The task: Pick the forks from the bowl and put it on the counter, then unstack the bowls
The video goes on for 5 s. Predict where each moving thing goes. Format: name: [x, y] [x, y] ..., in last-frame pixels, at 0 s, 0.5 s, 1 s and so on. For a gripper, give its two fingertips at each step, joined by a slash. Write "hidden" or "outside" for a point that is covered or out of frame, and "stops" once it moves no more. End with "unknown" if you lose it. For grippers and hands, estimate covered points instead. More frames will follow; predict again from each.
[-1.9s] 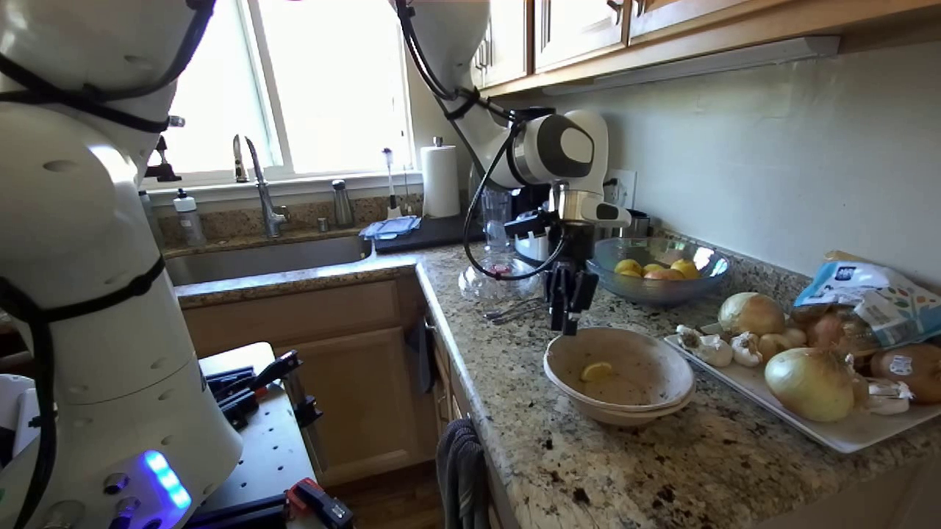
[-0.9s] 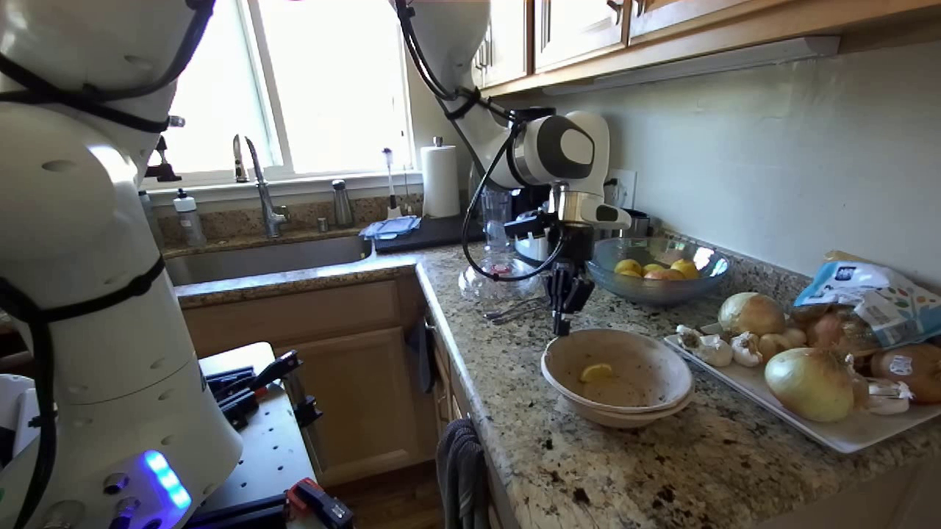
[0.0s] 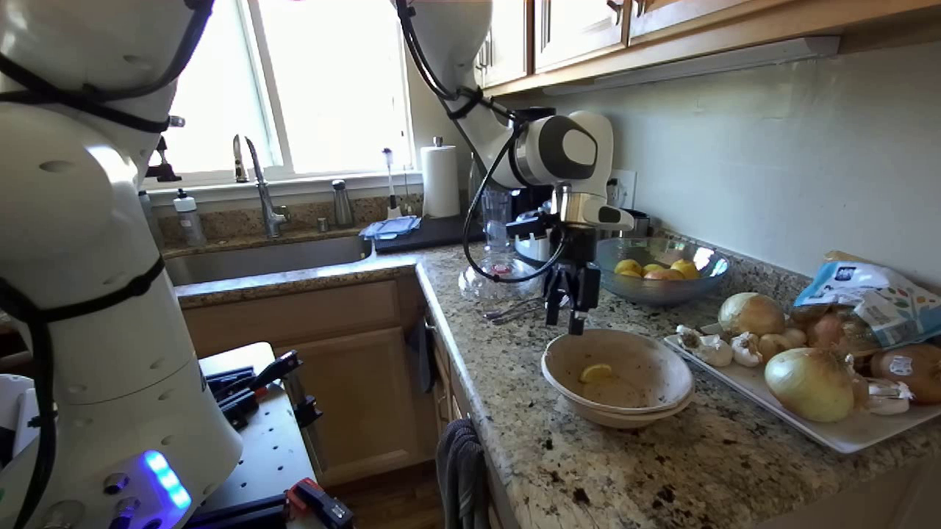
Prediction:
gripper: [576, 333]/[553, 325] [578, 336]/[554, 326] [577, 340]/[556, 332] [572, 348]/[560, 342] [570, 344]/[567, 342] [569, 342]/[566, 341] [562, 330]/[559, 329] [563, 327]/[556, 325] [565, 326]/[548, 321] [558, 329]/[537, 323] [549, 339]/[538, 335]

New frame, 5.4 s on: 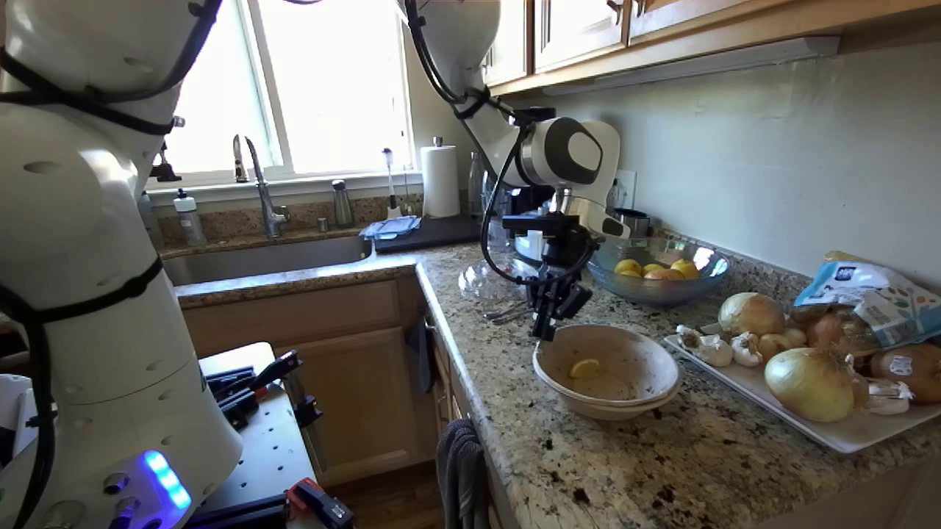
beige bowl with lemon wedge: [606, 367] [606, 367] [605, 367] [603, 368] [597, 375] [596, 374] [601, 368] [603, 360] [613, 352] [635, 343] [644, 339]
empty beige bowl: [606, 376] [606, 376] [606, 376] [605, 377] [599, 385] [598, 384] [602, 378] [605, 371] [611, 368] [626, 370] [635, 371]
yellow lemon wedge: [585, 367] [585, 367] [585, 367] [583, 367] [582, 373] [583, 371] [586, 364] [585, 352] [593, 344] [615, 339] [625, 338]
gripper: [547, 340]/[539, 337] [548, 340]/[535, 335] [545, 341]/[536, 337] [544, 346]/[536, 342] [542, 344]/[538, 342] [545, 340]/[542, 339] [550, 333]/[547, 332] [550, 318]/[547, 317] [561, 310]/[557, 310] [578, 306]/[574, 306] [577, 313]/[574, 314]

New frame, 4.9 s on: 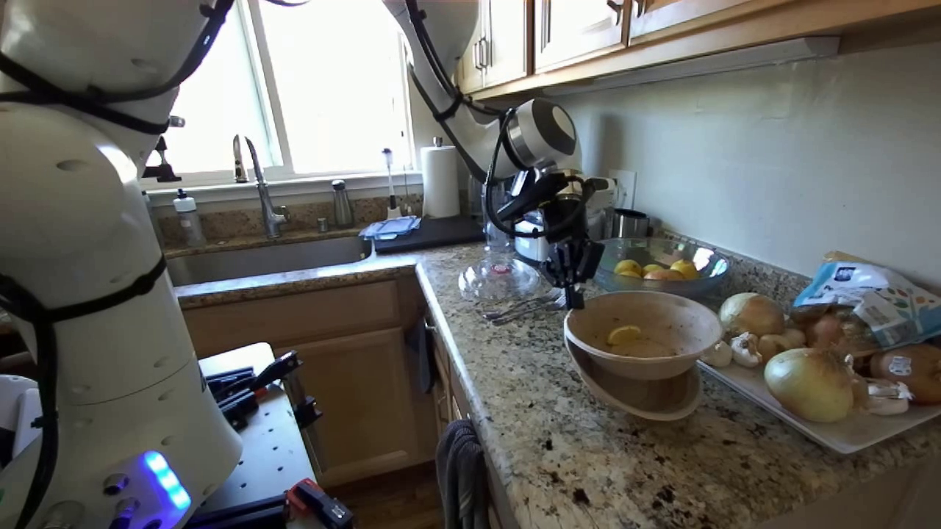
beige bowl with lemon wedge: [643, 335] [648, 351] [653, 367] stops
empty beige bowl: [632, 370] [643, 374] [654, 378] stops
yellow lemon wedge: [623, 334] [628, 351] [632, 369] [632, 370] [632, 370] [632, 370] [632, 370] [632, 370] [632, 370] [632, 370] [633, 361]
gripper: [579, 307]/[576, 308] [577, 336]/[574, 337] [589, 345]/[575, 350] [590, 317]/[559, 328] [606, 299]/[564, 306] [626, 331]/[585, 322] [652, 360]/[615, 339] [649, 362]/[613, 341] [673, 385]/[637, 358] [694, 410]/[659, 375] [689, 415]/[670, 391]

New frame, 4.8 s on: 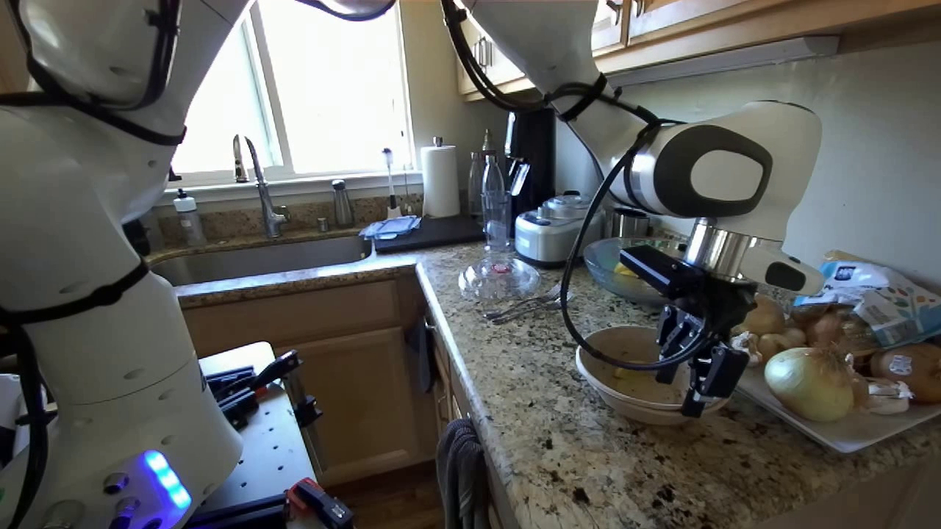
beige bowl with lemon wedge: [653, 372] [653, 358] [649, 352] [642, 352] [634, 352] [615, 354] [609, 360] [612, 359] [618, 357] [624, 354] [627, 346]
empty beige bowl: [654, 382] [653, 368] [649, 363] [642, 362] [634, 362] [615, 361] [609, 369] [612, 372] [619, 372] [625, 372] [628, 373]
yellow lemon wedge: [632, 370] [634, 352] [630, 352] [625, 354] [620, 357] [599, 356] [592, 359] [595, 359] [602, 357] [608, 356] [612, 354]
gripper: [691, 414]/[665, 384] [683, 410]/[673, 399] [677, 396]/[674, 393] [665, 386]/[662, 383] [671, 362]/[668, 359] [652, 366]/[649, 364] [641, 385]/[637, 383] [650, 371]/[647, 370] [652, 372]/[648, 371] [665, 361]/[661, 359] [672, 341]/[668, 340]

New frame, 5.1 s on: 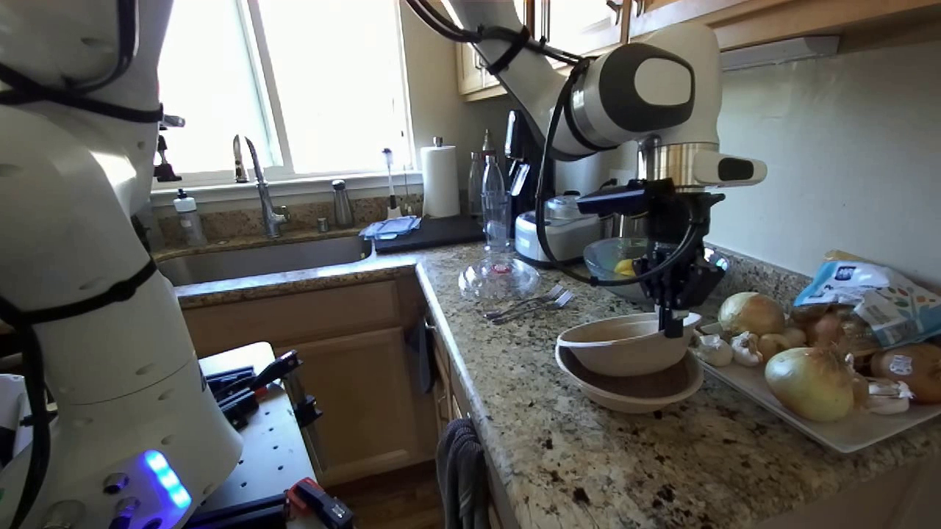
beige bowl with lemon wedge: [628, 344] [629, 341] [614, 347] [597, 353] [600, 361] [604, 366] [604, 366] [604, 366] [604, 366] [607, 357] [610, 359]
empty beige bowl: [629, 373] [633, 372] [617, 368] [599, 364] [602, 370] [606, 375] [606, 375] [606, 375] [606, 375] [609, 366] [610, 367]
yellow lemon wedge: [613, 354] [614, 353] [602, 353] [588, 354] [588, 360] [590, 364] [590, 364] [590, 364] [590, 364] [594, 356] [597, 359]
gripper: [674, 336]/[670, 335] [675, 324]/[671, 323] [653, 322]/[650, 321] [623, 373]/[621, 371] [628, 391]/[624, 388] [647, 377]/[622, 354] [658, 377]/[618, 340] [652, 394]/[621, 354] [644, 411]/[627, 380] [642, 406]/[637, 397] [645, 396]/[642, 391]

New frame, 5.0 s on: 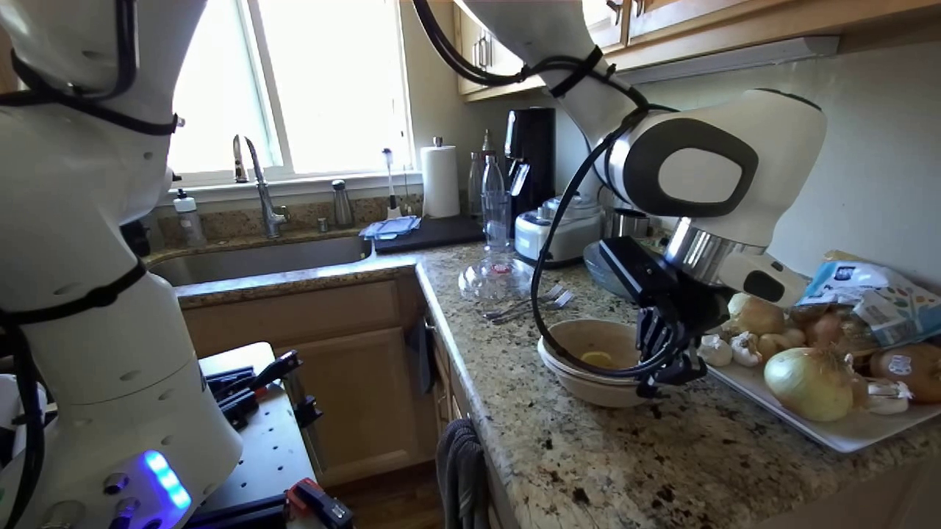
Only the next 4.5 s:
beige bowl with lemon wedge: [610, 359] [612, 360] [613, 362] [612, 366] [614, 368] [623, 372] [629, 370] [623, 363] [612, 358] [608, 353]
empty beige bowl: [610, 367] [612, 369] [613, 371] [612, 375] [614, 377] [624, 382] [630, 381] [623, 373] [613, 369] [609, 367]
yellow lemon wedge: [597, 359] [597, 361] [596, 363] [594, 364] [597, 366] [607, 371] [613, 369] [607, 362] [596, 359] [594, 356]
gripper: [645, 396]/[642, 391] [659, 396]/[655, 392] [656, 394]/[650, 390] [658, 404]/[633, 388] [658, 408]/[637, 391] [659, 413]/[657, 410] [659, 407]/[657, 404] [649, 393]/[646, 390] [636, 389]/[634, 386] [643, 365]/[640, 362]

